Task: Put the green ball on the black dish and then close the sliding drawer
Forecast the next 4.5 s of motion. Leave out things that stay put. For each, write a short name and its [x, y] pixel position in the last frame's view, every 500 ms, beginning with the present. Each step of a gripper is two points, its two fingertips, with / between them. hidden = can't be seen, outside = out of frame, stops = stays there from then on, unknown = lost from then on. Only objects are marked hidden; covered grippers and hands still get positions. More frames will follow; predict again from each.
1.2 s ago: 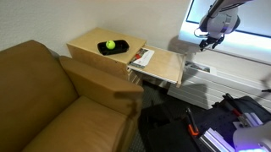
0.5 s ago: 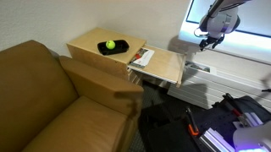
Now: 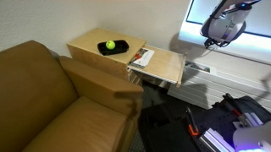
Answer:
wooden sliding drawer: [158, 64] [158, 64] [158, 64] [158, 64] [152, 62] [151, 61] [151, 61] [150, 61] [137, 57] [123, 52]
gripper: [207, 48]/[220, 46] [194, 50]/[205, 48] [189, 61]/[197, 60] [187, 62]/[194, 60] [179, 70]/[183, 68] [178, 68]/[179, 64] [179, 66]/[181, 61] [180, 68]/[181, 63] [166, 70]/[165, 65] [150, 65]/[149, 59]

